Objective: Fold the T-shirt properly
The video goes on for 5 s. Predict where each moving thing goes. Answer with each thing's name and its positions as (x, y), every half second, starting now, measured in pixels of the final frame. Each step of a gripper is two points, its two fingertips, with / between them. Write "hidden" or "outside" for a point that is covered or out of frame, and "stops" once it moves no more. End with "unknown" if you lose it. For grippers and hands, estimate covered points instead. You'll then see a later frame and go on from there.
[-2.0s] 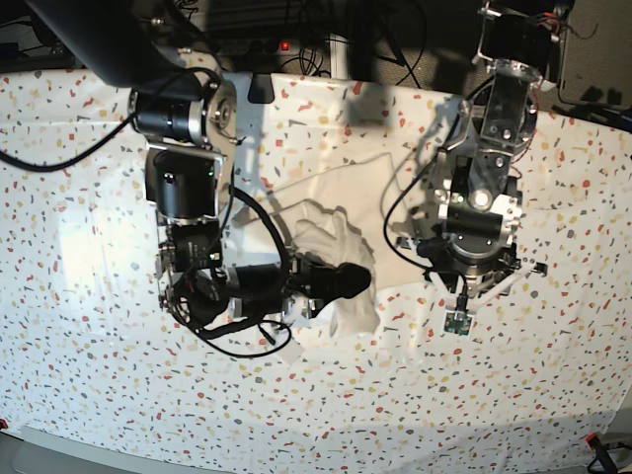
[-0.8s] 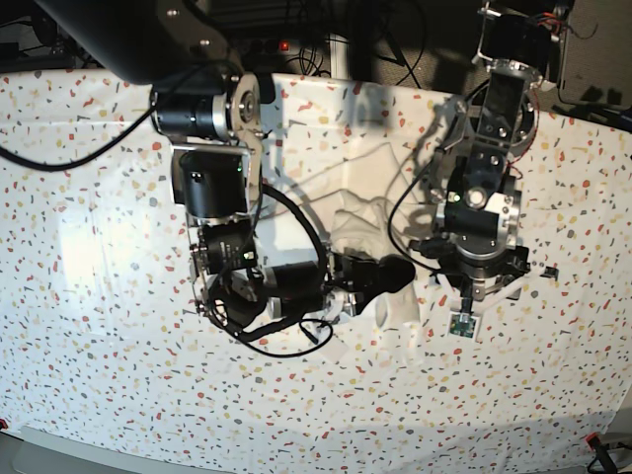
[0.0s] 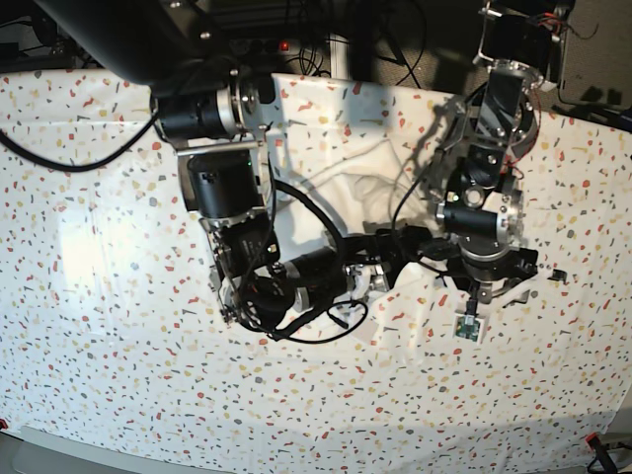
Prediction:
white T-shirt: (368, 219) (368, 221) (368, 222) (369, 223) (369, 223) (365, 223) (349, 230) (341, 246) (342, 262) (343, 269) (354, 267)
robot's left gripper: (504, 301)/(483, 297) (505, 303)/(483, 298) (480, 301)/(458, 296) (356, 205)/(334, 190) (351, 158)/(331, 144) (340, 147)/(321, 133) (358, 172)/(343, 158) (366, 197)/(350, 183) (388, 234)/(372, 222) (393, 233)/(376, 221) (402, 249)/(386, 236)
robot's right gripper: (424, 258)/(404, 263) (428, 266)/(404, 272) (418, 345)/(388, 353) (371, 363)/(335, 379) (367, 350)/(331, 366) (361, 300)/(327, 315) (331, 293)/(298, 305) (272, 289)/(242, 297) (253, 283)/(226, 288) (270, 308)/(239, 317) (301, 275)/(278, 280)

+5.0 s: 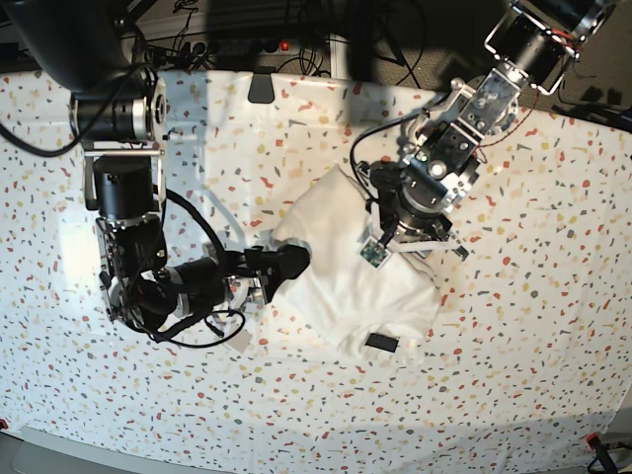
white T-shirt: (354, 267) (350, 267) (353, 271) (350, 272) (346, 273) (346, 273) (346, 273) (346, 273) (373, 269) (391, 267) (394, 267)
robot's left gripper: (402, 249)/(386, 236) (404, 259)/(389, 245) (455, 292)/(439, 280) (457, 315)/(438, 305) (439, 272)/(419, 263) (439, 270)/(419, 261) (439, 270)/(419, 261) (453, 277)/(435, 266) (477, 276)/(459, 265) (465, 280)/(446, 268) (460, 274)/(442, 263)
robot's right gripper: (301, 275)/(278, 280) (308, 228)/(287, 231) (318, 237)/(300, 238) (285, 260)/(266, 261) (216, 279)/(194, 281) (234, 299)/(228, 300) (218, 332)/(218, 332) (265, 298)/(265, 298) (296, 259)/(295, 260) (302, 249)/(302, 249) (269, 290)/(239, 295)

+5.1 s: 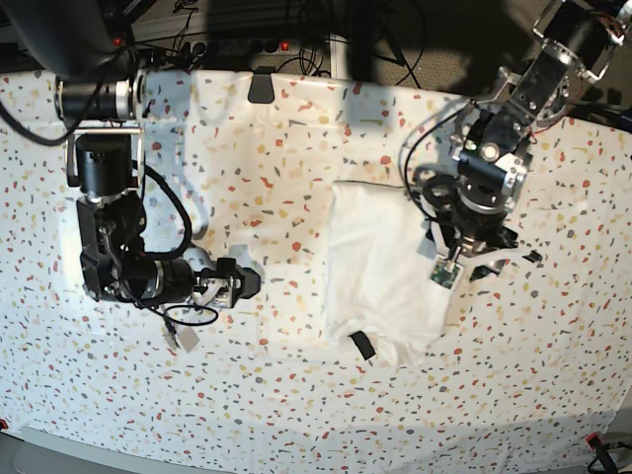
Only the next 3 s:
robot's left gripper: (469, 279)/(450, 269) (538, 268)/(516, 265) (539, 182)/(517, 176) (551, 129)/(529, 122) (576, 81)/(555, 75) (519, 25)/(504, 21) (499, 4)/(485, 3)
robot's right gripper: (263, 296)/(233, 300) (211, 286)/(183, 290) (195, 189)/(169, 205) (143, 113)/(113, 131) (185, 29)/(155, 45) outside (237, 1)/(209, 0)

